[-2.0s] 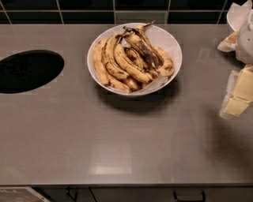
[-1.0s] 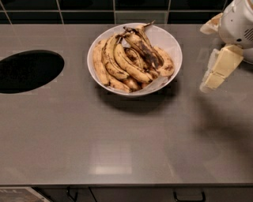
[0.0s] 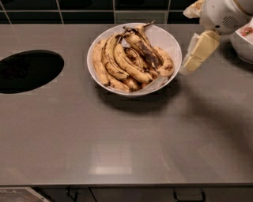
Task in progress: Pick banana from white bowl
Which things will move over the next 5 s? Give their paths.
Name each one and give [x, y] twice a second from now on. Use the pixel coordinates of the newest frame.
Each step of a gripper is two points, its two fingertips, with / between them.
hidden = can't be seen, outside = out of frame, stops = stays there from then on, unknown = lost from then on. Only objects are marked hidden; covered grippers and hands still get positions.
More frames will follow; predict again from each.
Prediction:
robot gripper: [183, 72]/[185, 13] [166, 63]/[166, 8] [152, 57]/[152, 9] [145, 58]/[148, 16] [138, 59]/[145, 22] [133, 60]/[142, 27] [132, 61]/[142, 29] [130, 58]/[140, 29] [130, 56]/[140, 29] [132, 55]/[141, 29] [133, 53]/[142, 28]

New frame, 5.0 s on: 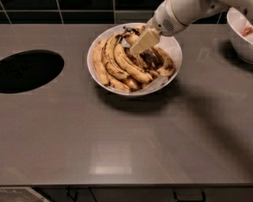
robot gripper: [133, 53]/[142, 28] [133, 49]/[142, 28] [132, 50]/[141, 29] [131, 51]/[140, 30] [130, 50]/[139, 31] [131, 48]/[137, 32] [132, 46]/[137, 33] [130, 43]/[134, 31] [125, 34]/[128, 28] [122, 30]/[125, 26] [122, 30]/[125, 26]

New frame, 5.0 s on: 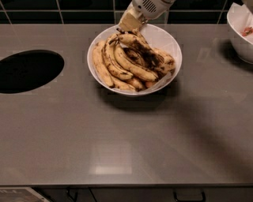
robot gripper: [122, 30]/[125, 26] [121, 34]/[126, 24] [119, 46]/[129, 19] [123, 51]/[133, 20] [125, 53]/[136, 24] [126, 53]/[137, 27] [126, 53]/[136, 29] [130, 49]/[136, 33] [131, 48]/[136, 35] [132, 48]/[136, 35] [130, 50]/[136, 34]

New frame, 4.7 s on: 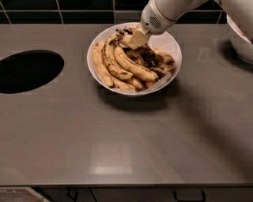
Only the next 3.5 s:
dark-bruised banana: [142, 50] [142, 50] [142, 50] [142, 50] [140, 47] [138, 42] [138, 33] [140, 24]
robot gripper: [132, 48]/[136, 36] [128, 51]/[136, 33] [125, 55]/[136, 31] [128, 51]/[136, 34] [129, 46]/[135, 33] [129, 38]/[135, 27] [126, 26]/[134, 15] [127, 17]/[136, 7]

